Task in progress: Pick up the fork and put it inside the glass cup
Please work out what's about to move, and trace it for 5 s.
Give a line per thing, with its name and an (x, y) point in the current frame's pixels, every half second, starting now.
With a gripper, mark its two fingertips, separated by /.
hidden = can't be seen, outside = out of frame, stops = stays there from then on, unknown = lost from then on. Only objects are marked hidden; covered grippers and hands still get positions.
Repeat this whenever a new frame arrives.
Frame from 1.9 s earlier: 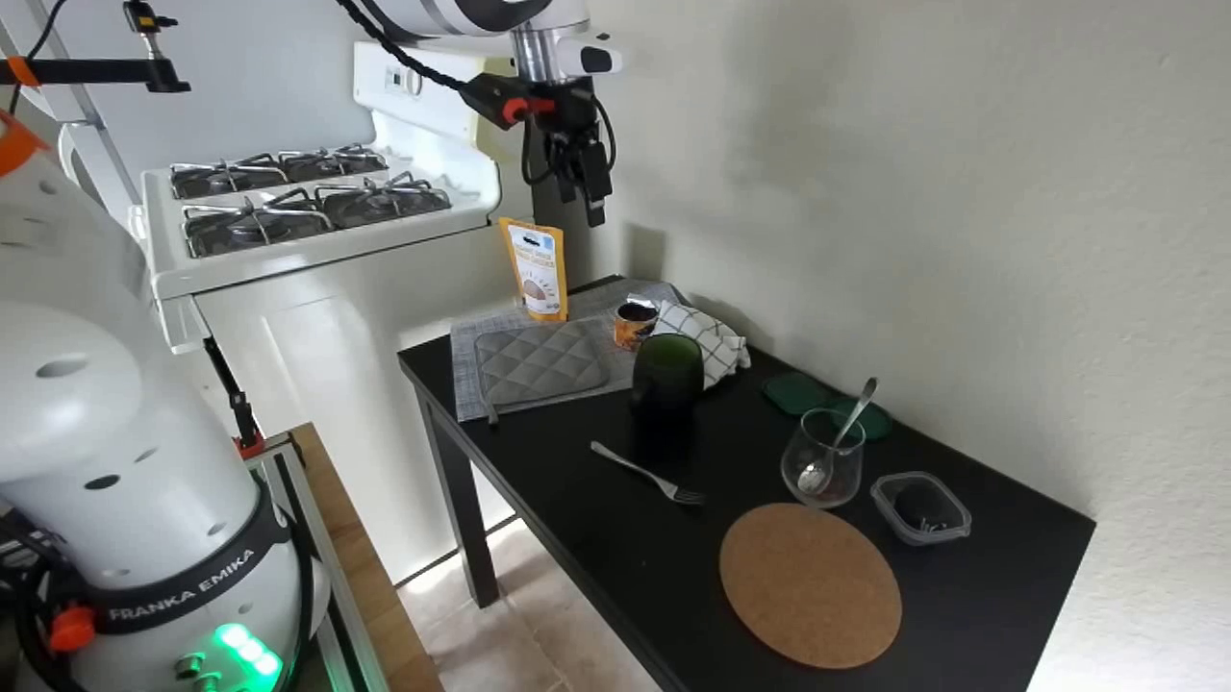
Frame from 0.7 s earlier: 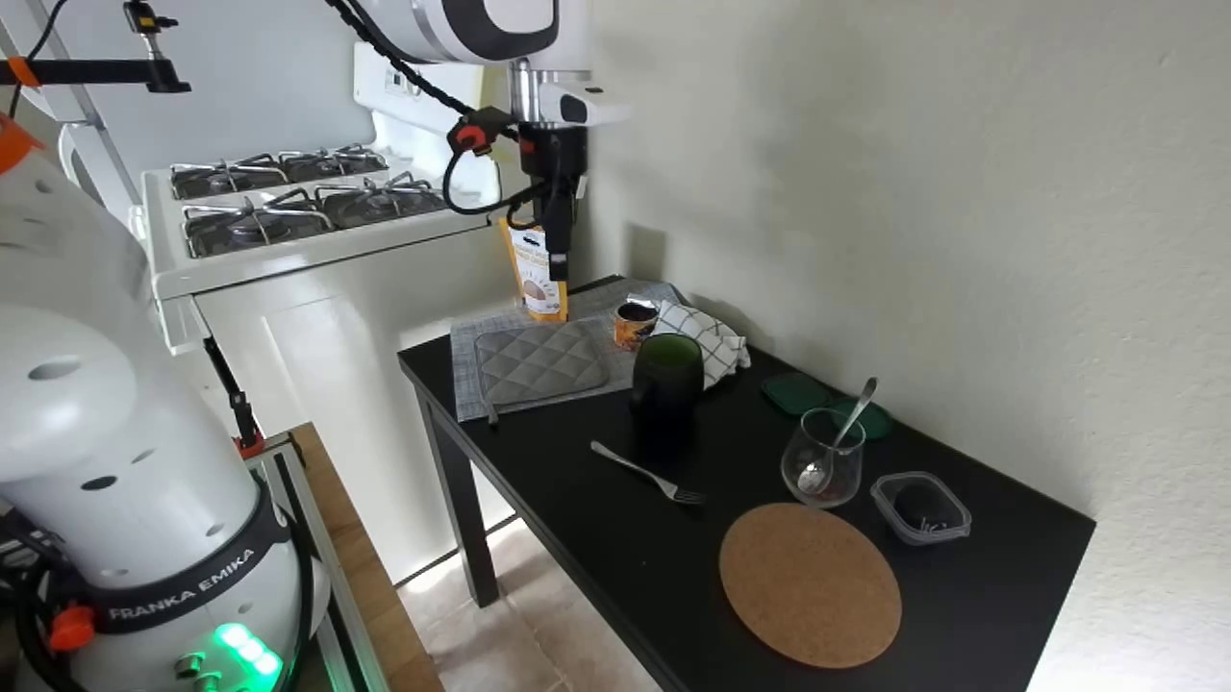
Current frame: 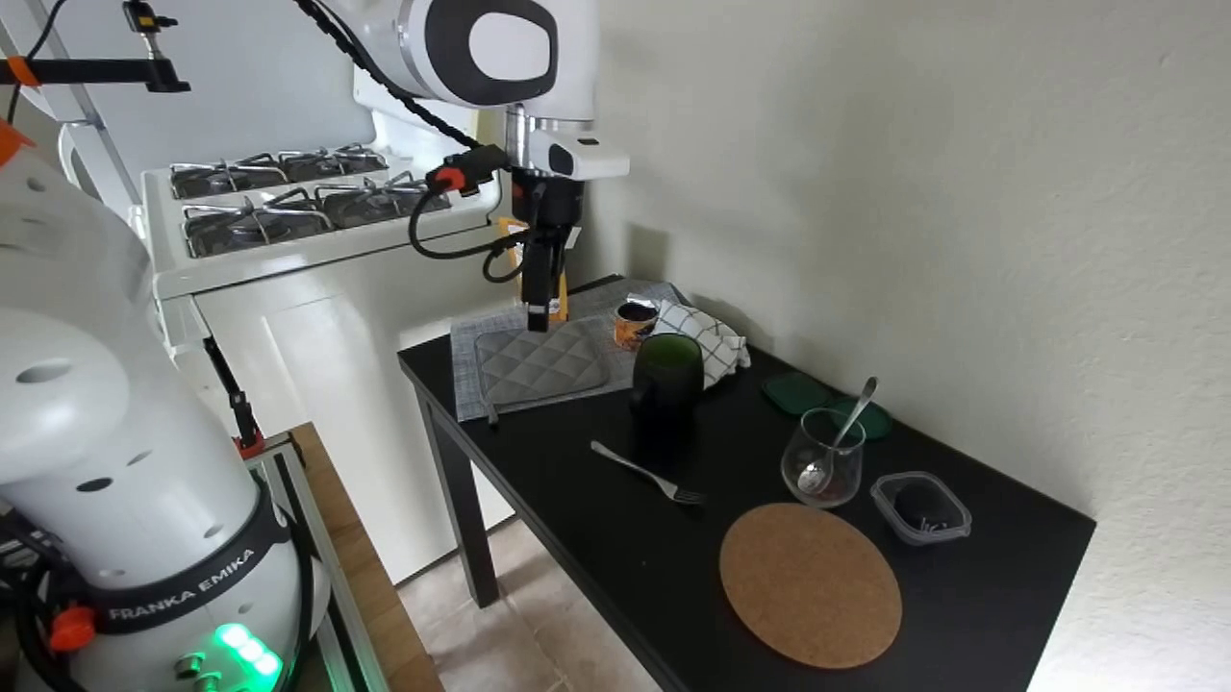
gripper: (541, 331)/(550, 300) (558, 404)/(575, 359) (604, 452)/(622, 404) (603, 466)/(624, 418) (653, 499)/(675, 444) (651, 488)/(673, 437) (645, 480)/(668, 430) (628, 487)/(658, 442) (633, 492)/(665, 449) (635, 491)/(661, 459) (645, 484)/(661, 467)

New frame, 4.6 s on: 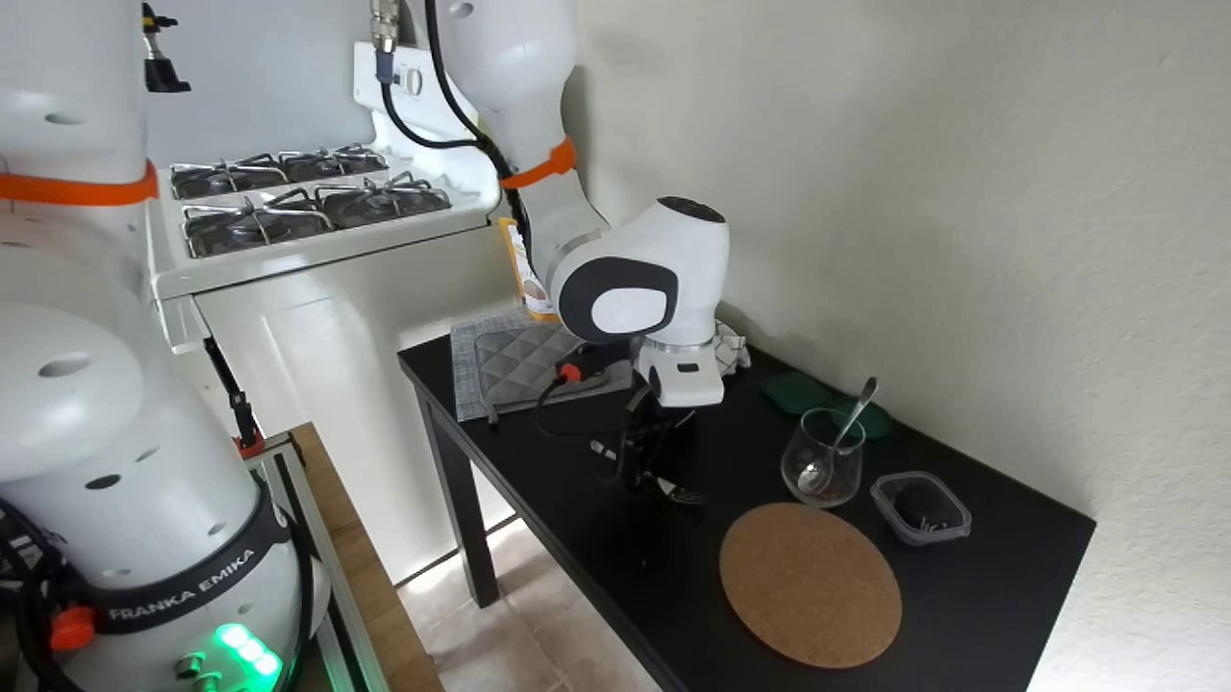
silver fork: (648, 475) (653, 476) (657, 478) (673, 473) (699, 444) (724, 417) (730, 418) (736, 419) (741, 419) hidden hidden
gripper: (635, 491)/(661, 460) (647, 483)/(659, 470) (652, 481)/(655, 477) (669, 482)/(672, 478) (706, 426)/(710, 421) (767, 383)/(773, 378) (780, 379)/(785, 374) (780, 379)/(785, 374) (776, 362)/(782, 357) (788, 315)/(794, 311) (787, 315)/(794, 313)

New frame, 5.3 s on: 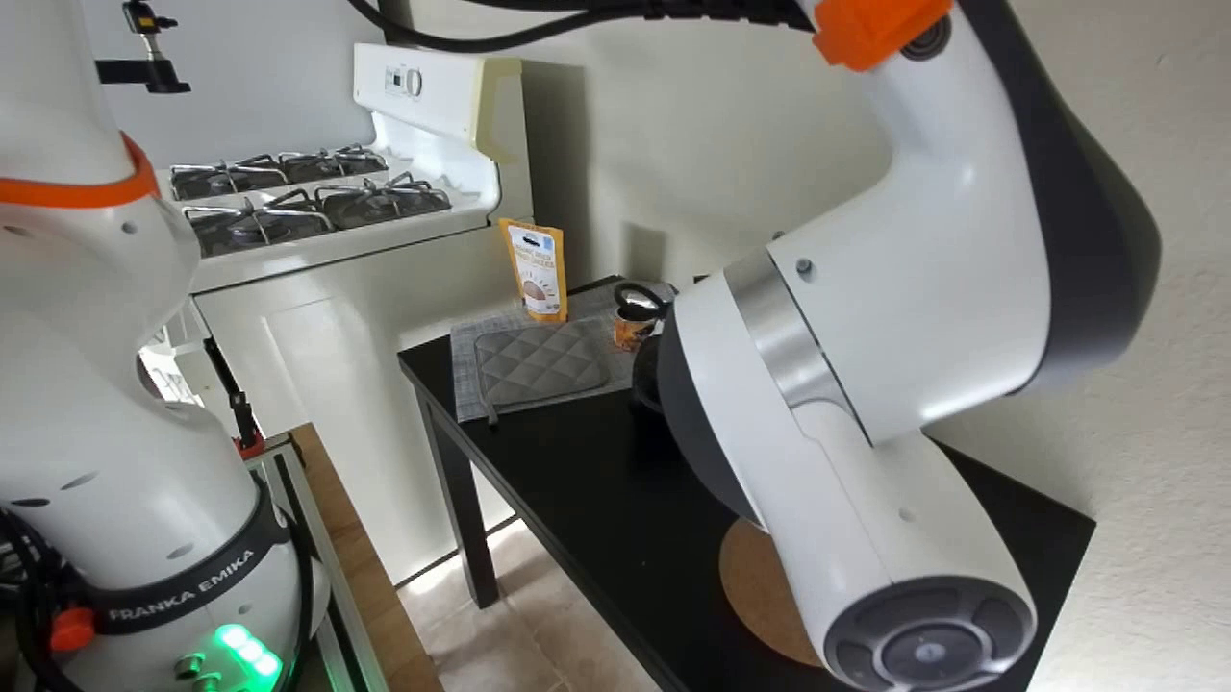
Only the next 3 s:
silver fork: hidden (795, 324) (836, 322) (848, 338) (836, 367) (825, 398) hidden
gripper: (775, 331)/(782, 330) (786, 346)/(793, 346) (837, 341)/(844, 341) (847, 348)/(853, 349) (825, 368)/(830, 369) (809, 407)/(814, 408) (803, 425)/(831, 431)

